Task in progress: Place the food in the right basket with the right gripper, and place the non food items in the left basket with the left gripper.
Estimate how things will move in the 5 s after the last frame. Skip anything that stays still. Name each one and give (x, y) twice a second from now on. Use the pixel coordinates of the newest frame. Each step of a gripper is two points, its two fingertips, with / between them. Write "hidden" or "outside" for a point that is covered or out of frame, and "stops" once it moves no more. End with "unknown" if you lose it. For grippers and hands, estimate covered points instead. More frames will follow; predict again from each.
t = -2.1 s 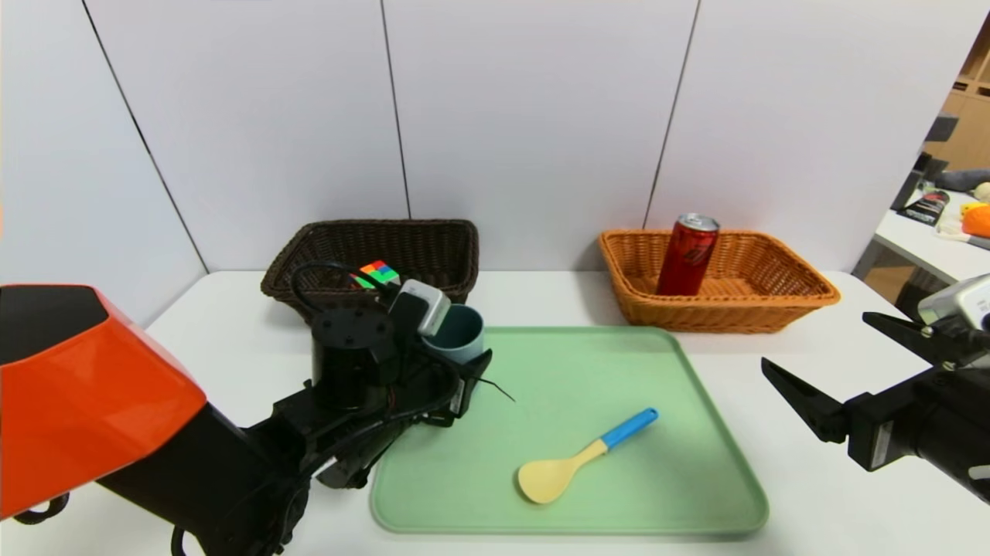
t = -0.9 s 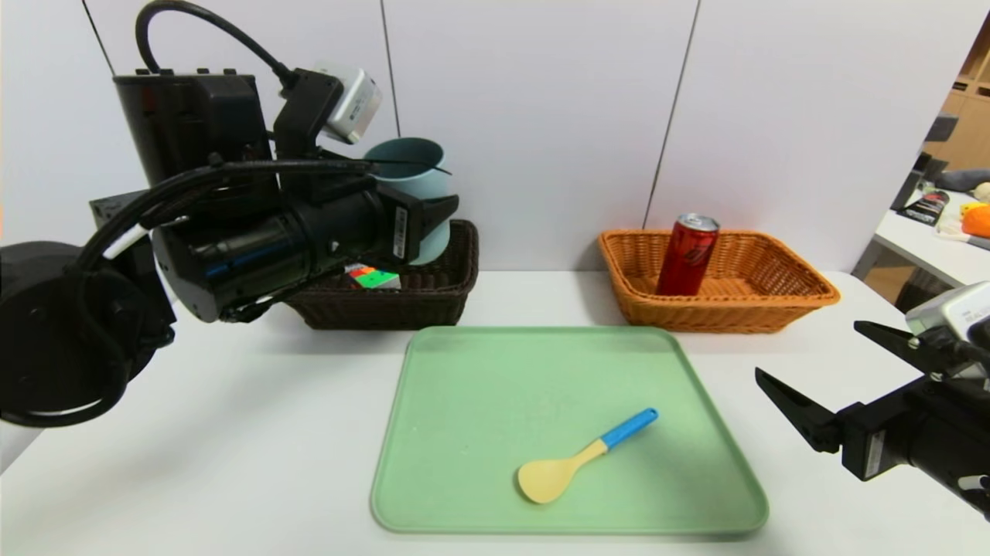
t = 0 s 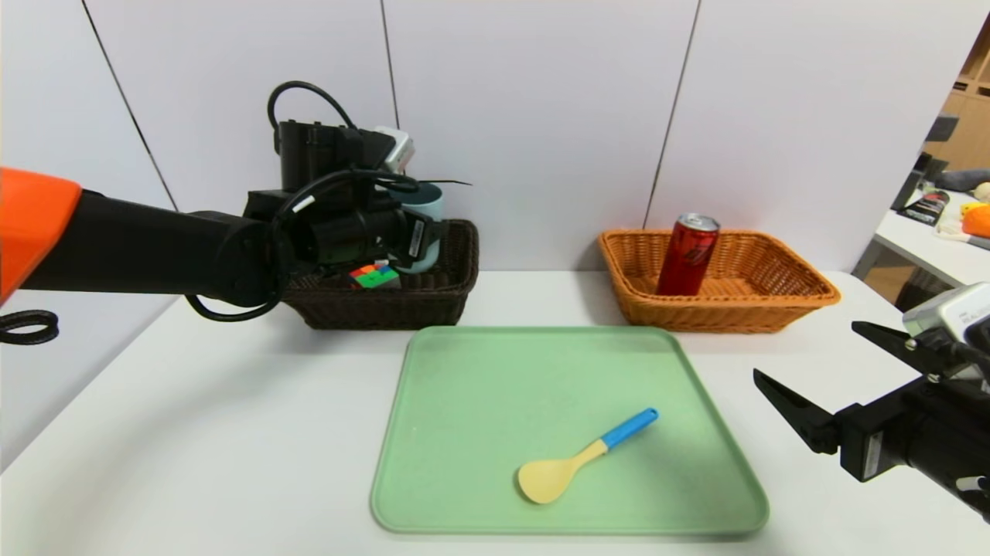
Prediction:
blue-gray cup: (413, 227) (420, 250) (421, 259) (411, 269) (411, 269) hidden hidden hidden (411, 269) hidden hidden
robot's left gripper: (406, 211)/(445, 224) (411, 238)/(447, 251) (412, 252)/(447, 265) (405, 240)/(452, 257) (390, 215)/(447, 236) (437, 191)/(502, 248) (503, 238)/(565, 313) (537, 310)/(587, 379) (541, 365)/(584, 436) (555, 368)/(606, 436) (572, 376)/(632, 448)
robot's right gripper: (770, 367)/(868, 326) (768, 372)/(866, 331) (765, 379)/(861, 337) (763, 383)/(858, 341) (758, 385)/(852, 342) (759, 381)/(854, 339) (762, 376)/(858, 333) (765, 368)/(862, 326) stops

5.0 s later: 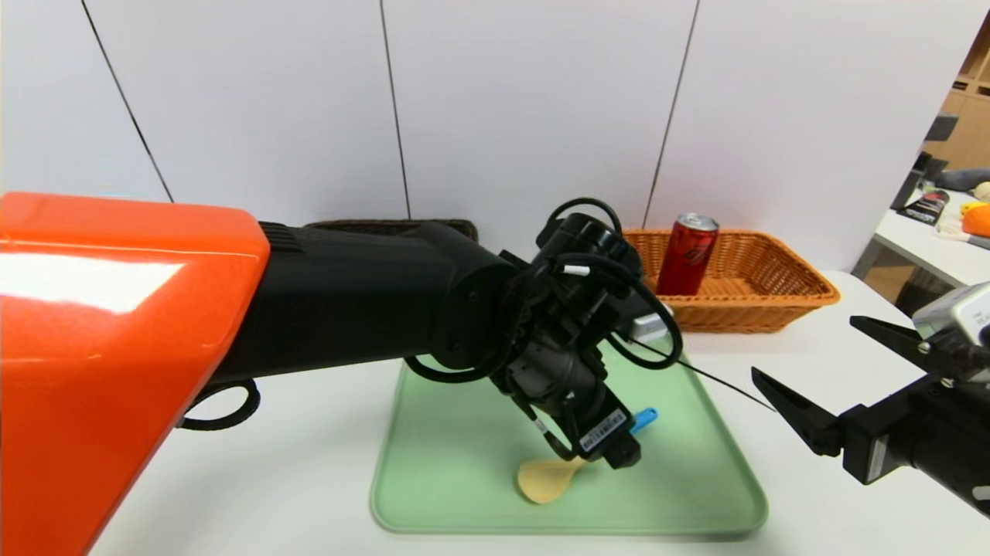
cream spoon with blue handle: (583, 457) (583, 457) (583, 457) (583, 457) (583, 457) (585, 452) (592, 415) (537, 314) (481, 252) (425, 201) (381, 201)
robot's left gripper: (572, 376)/(632, 448) (584, 399)/(648, 474) (580, 414)/(643, 485) (576, 417)/(639, 485) (587, 434)/(618, 467) (598, 444)/(601, 448) (606, 412)/(609, 415) (569, 316)/(573, 320) (485, 224)/(488, 228) (423, 196)/(424, 200) (375, 196)/(376, 199)

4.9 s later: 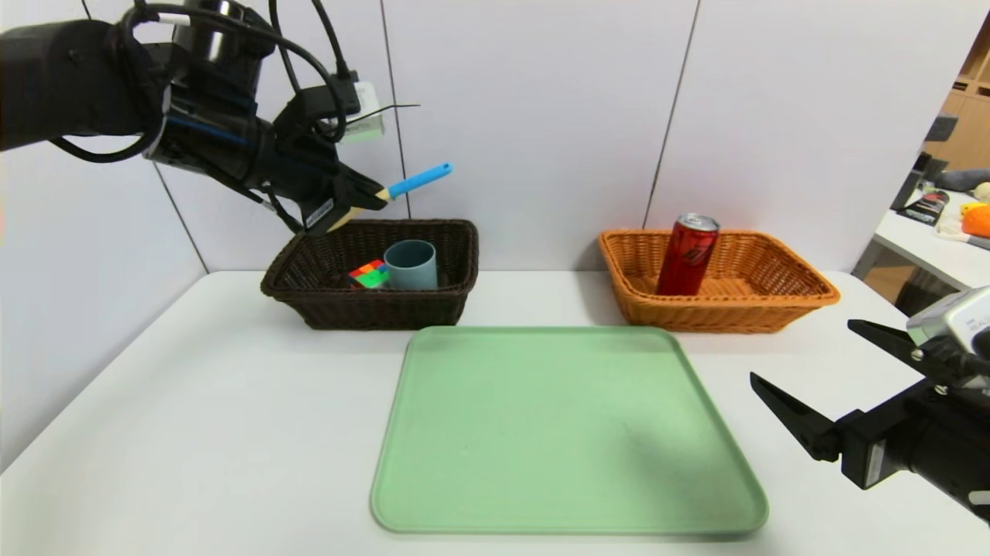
cream spoon with blue handle: (384, 199) (365, 215) (370, 239) (368, 271) stops
robot's left gripper: (378, 197)/(379, 200) (372, 218)/(373, 220) (374, 237)/(375, 240) (369, 225)/(381, 253) (351, 186)/(372, 232) (282, 192)/(312, 263) (166, 281)/(230, 351) (3, 374)/(114, 422) outside/(48, 547) outside outside
robot's right gripper: (766, 370)/(864, 325) (767, 379)/(864, 333) (765, 379)/(862, 333) (762, 378)/(858, 333) (761, 376)/(858, 331) (761, 326)/(862, 284) (791, 282)/(899, 250) (858, 267)/(983, 247) (982, 287)/outside outside outside

